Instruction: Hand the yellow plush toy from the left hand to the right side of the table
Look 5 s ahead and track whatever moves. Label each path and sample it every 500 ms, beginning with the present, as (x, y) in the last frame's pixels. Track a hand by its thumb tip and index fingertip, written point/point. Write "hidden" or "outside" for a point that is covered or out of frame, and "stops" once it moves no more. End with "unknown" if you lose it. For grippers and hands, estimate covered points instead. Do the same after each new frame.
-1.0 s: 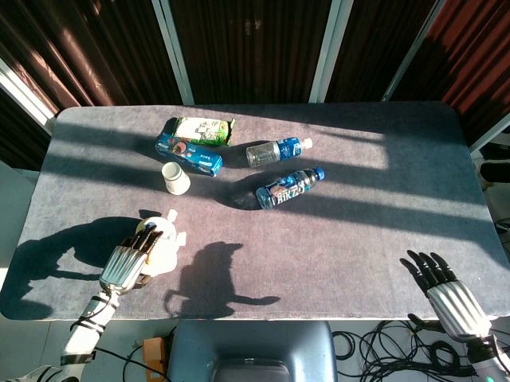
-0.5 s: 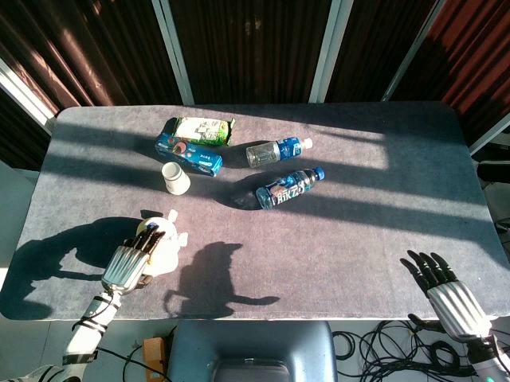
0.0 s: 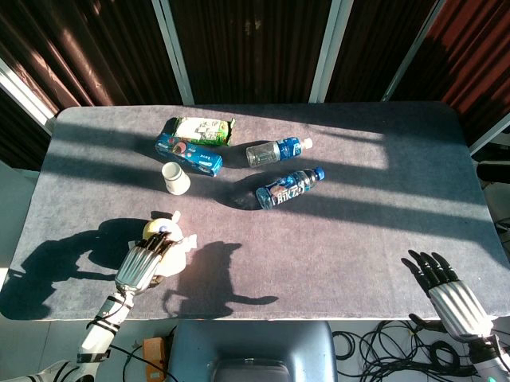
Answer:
yellow plush toy: (166, 247) (186, 244) (221, 238) (262, 247) (247, 243) (235, 244) stops
left robot hand: (163, 275)/(174, 242) (182, 273)/(194, 240) (215, 270)/(228, 237) (254, 278)/(272, 246) (241, 272)/(260, 242) (229, 273)/(248, 244) (232, 275)/(257, 242) (202, 272)/(225, 235) (137, 279)/(150, 238) (121, 285)/(131, 242) (118, 286)/(126, 242)
right robot hand: (410, 315)/(402, 259) (407, 317)/(398, 261) (406, 319)/(395, 263) (410, 318)/(398, 261) (409, 318)/(398, 261) (407, 318)/(397, 262) (406, 319)/(395, 263) (405, 318)/(394, 263) (380, 309)/(368, 255) (310, 301)/(288, 253) (267, 290)/(243, 246)

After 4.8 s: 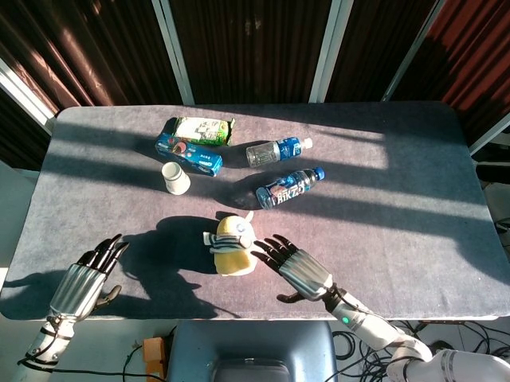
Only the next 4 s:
yellow plush toy: (236, 245) (236, 245) (228, 245) (231, 239) (259, 233) (338, 229) (352, 238) (353, 240) (371, 250)
left robot hand: (120, 286)/(128, 243) (115, 286)/(122, 241) (112, 287)/(120, 242) (113, 288)/(121, 243) (116, 291)/(126, 248) (119, 294)/(131, 251) stops
right robot hand: (277, 297)/(251, 252) (253, 279)/(230, 236) (235, 272)/(217, 235) (238, 264)/(221, 230) (269, 263)/(252, 226) (346, 261)/(329, 223) (358, 265)/(344, 228) (356, 267)/(349, 221) (373, 285)/(370, 233)

